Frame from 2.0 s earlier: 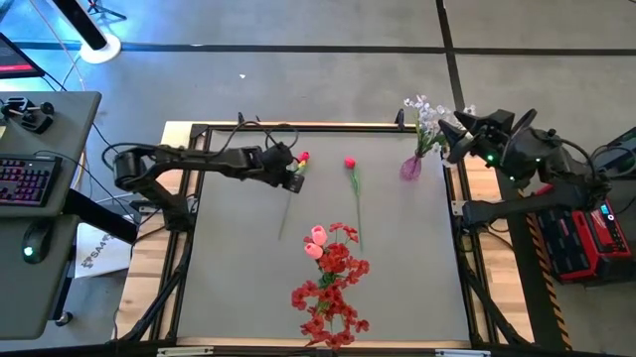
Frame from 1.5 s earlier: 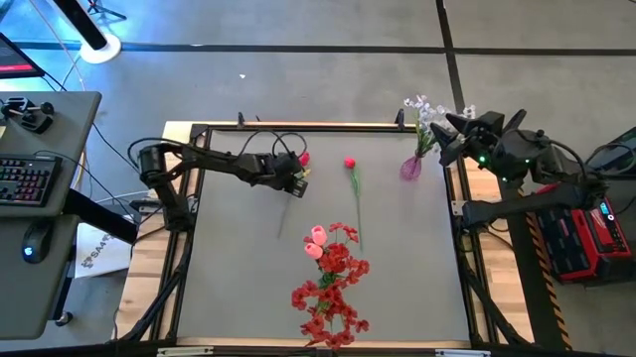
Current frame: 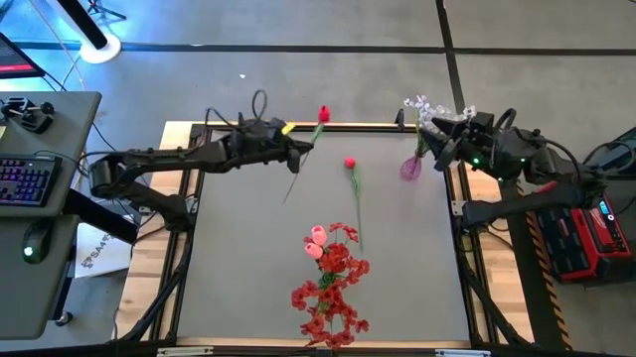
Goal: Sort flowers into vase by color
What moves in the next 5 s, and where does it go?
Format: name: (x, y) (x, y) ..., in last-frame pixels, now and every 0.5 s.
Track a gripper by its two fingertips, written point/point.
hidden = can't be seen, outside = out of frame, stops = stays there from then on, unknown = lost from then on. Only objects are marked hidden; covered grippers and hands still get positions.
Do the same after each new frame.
red tulip: (310, 146) (319, 132) (327, 127) (337, 128) (348, 128) (368, 126) (388, 124) (406, 118) (414, 115) stops
robot's left gripper: (312, 147)/(312, 147) (316, 130)/(316, 130) (338, 127)/(338, 127) (343, 129)/(343, 129) (345, 137)/(345, 137) (344, 134)/(344, 136) (338, 128)/(338, 134) stops
robot's right gripper: (420, 129)/(431, 120) (410, 136)/(417, 125) (383, 137)/(390, 122) (359, 136)/(363, 122) (343, 137)/(346, 123) (350, 126)/(351, 126) (386, 125)/(386, 125) (412, 115)/(412, 115) (418, 115)/(418, 115) stops

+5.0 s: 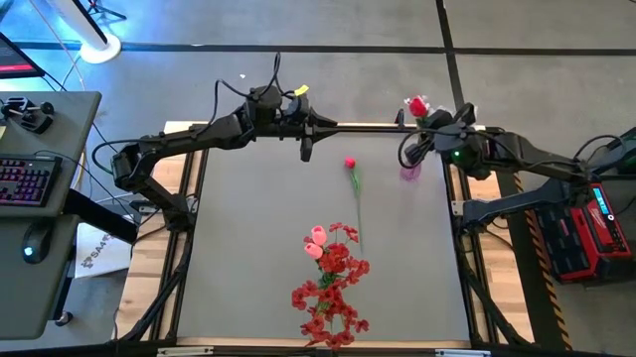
robot's left gripper: (336, 125)/(337, 130) (334, 125)/(335, 130) (328, 119)/(330, 124) (326, 123)/(328, 128) (326, 123)/(327, 128) (326, 129)/(328, 134) (326, 130)/(327, 135) (322, 133)/(324, 138) (318, 135)/(321, 139) (319, 146)/(321, 149) (312, 136)/(315, 140)
robot's right gripper: (419, 119)/(419, 119) (427, 116)/(427, 116) (428, 117)/(428, 117) (423, 120)/(423, 120) (418, 128)/(418, 128) (426, 125)/(426, 125) (423, 121)/(423, 121) (417, 129)/(419, 129) (413, 128)/(432, 125) (381, 136)/(393, 123) (360, 172)/(371, 161)

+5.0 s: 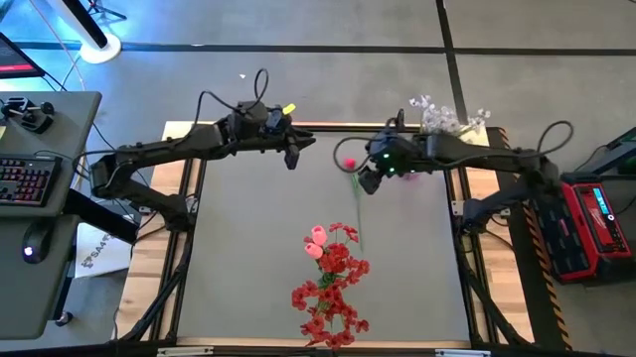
red tulip: (356, 194) (356, 194) (356, 194) (356, 194) (356, 194) (356, 194) (356, 195) (359, 197) (373, 178) (402, 145) (429, 118)
robot's left gripper: (312, 136)/(315, 140) (310, 137)/(312, 142) (313, 145)/(315, 149) (308, 167)/(311, 172) (302, 172)/(305, 176) (287, 163)/(291, 167) (277, 161)/(282, 165) (275, 156)/(279, 159) (287, 148)/(291, 152) (296, 143)/(300, 147) (296, 142)/(300, 146)
robot's right gripper: (360, 172)/(371, 161) (362, 176)/(372, 165) (371, 195)/(381, 183) (383, 217)/(395, 206) (381, 224)/(394, 217) (358, 194)/(369, 190) (352, 186)/(360, 184) (355, 189)/(356, 189) (362, 168)/(362, 168) (400, 139)/(400, 139) (425, 104)/(425, 104)

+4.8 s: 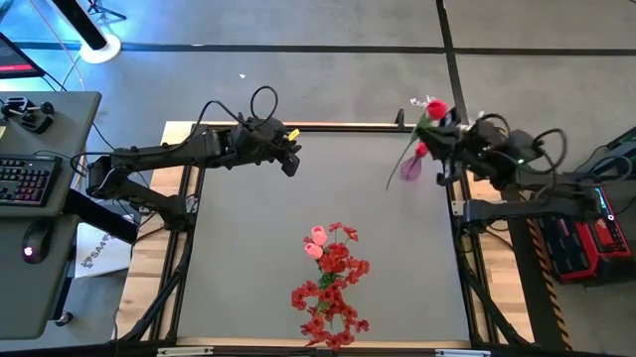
red tulip: (417, 135) (447, 93) (476, 51) (479, 78) (483, 105) (474, 108) (464, 110) (458, 111) (459, 112) (462, 112) (466, 111)
robot's left gripper: (296, 143)/(300, 147) (295, 142)/(299, 146) (292, 135)/(296, 139) (286, 136)/(289, 139) (287, 141)/(291, 144) (290, 149)/(293, 152) (292, 146)/(295, 148) (295, 143)/(298, 146) stops
robot's right gripper: (417, 128)/(417, 128) (453, 66)/(453, 66) (483, 38)/(483, 38) (505, 51)/(505, 52) (495, 89)/(495, 89) (473, 99)/(473, 99) (471, 94)/(471, 94) (462, 94)/(462, 94) (468, 92)/(468, 92) (471, 99)/(471, 99) (477, 95)/(477, 95)

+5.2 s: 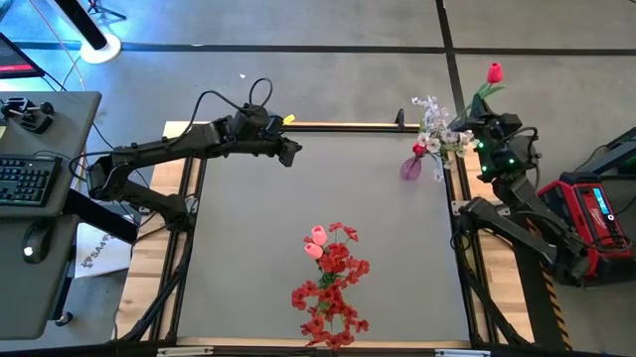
red tulip: (417, 155) (415, 154) (408, 151) (413, 145) (413, 148) (414, 154) (416, 161) (418, 172) (418, 184) (409, 200) (398, 234)
red tulip: (468, 111) (460, 111) (447, 115) (435, 123) (429, 133) (433, 141) (441, 151) (442, 160) (437, 170) (430, 195) (413, 236)
purple glass vase: (411, 167) (412, 167) (413, 171) (413, 171) (413, 171) (413, 172) (414, 173) (414, 175) (414, 177) (413, 183) (411, 197)
white flower sprigs: (439, 136) (436, 136) (430, 137) (439, 139) (439, 145) (442, 150) (446, 157) (449, 171) (450, 189) (432, 212) (414, 253)
robot's left gripper: (297, 145)/(301, 148) (297, 145)/(301, 148) (298, 145)/(301, 147) (298, 145)/(301, 147) (300, 141)/(304, 143) (303, 139)/(306, 142) (305, 142)/(308, 146) (307, 143)/(311, 147) (308, 143)/(311, 147) (304, 138)/(307, 142) (301, 132)/(304, 136)
robot's right gripper: (477, 95)/(477, 95) (471, 93)/(471, 93) (455, 101)/(455, 101) (439, 113)/(439, 113) (433, 129)/(433, 129) (438, 132)/(442, 130) (440, 143)/(450, 135) (447, 147)/(455, 138) (448, 138)/(453, 130) (414, 122)/(423, 117) (415, 130)/(421, 121)

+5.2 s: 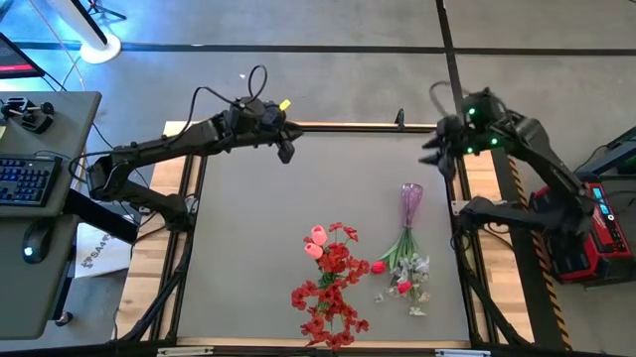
red tulip: (394, 248) (394, 248) (394, 248) (394, 248) (395, 249) (384, 244) (376, 226) (371, 204) (366, 182) (373, 176) (380, 170)
red tulip: (406, 252) (406, 252) (406, 252) (406, 252) (408, 253) (397, 249) (387, 231) (379, 210) (372, 188) (375, 183) (378, 177)
purple glass vase: (410, 202) (410, 202) (410, 202) (410, 202) hidden hidden hidden hidden (416, 187) (417, 194) (418, 201)
white flower sprigs: (407, 270) (407, 270) (407, 270) (407, 270) (410, 270) (396, 264) (381, 243) (368, 219) (354, 194) (356, 182) (359, 170)
robot's left gripper: (299, 128)/(302, 133) (297, 126)/(300, 131) (290, 150)/(293, 155) (286, 157)/(289, 162) (285, 157)/(289, 162) (285, 157)/(289, 162) (284, 151)/(287, 156) stops
robot's right gripper: (419, 159)/(422, 148) (416, 194)/(413, 180) (417, 204)/(407, 193) (425, 211)/(414, 203) (417, 226)/(406, 219) (407, 229)/(398, 219) (401, 220)/(399, 208) (398, 206)/(399, 194) (383, 192)/(387, 185) (379, 189)/(381, 186) (383, 179)/(383, 178)

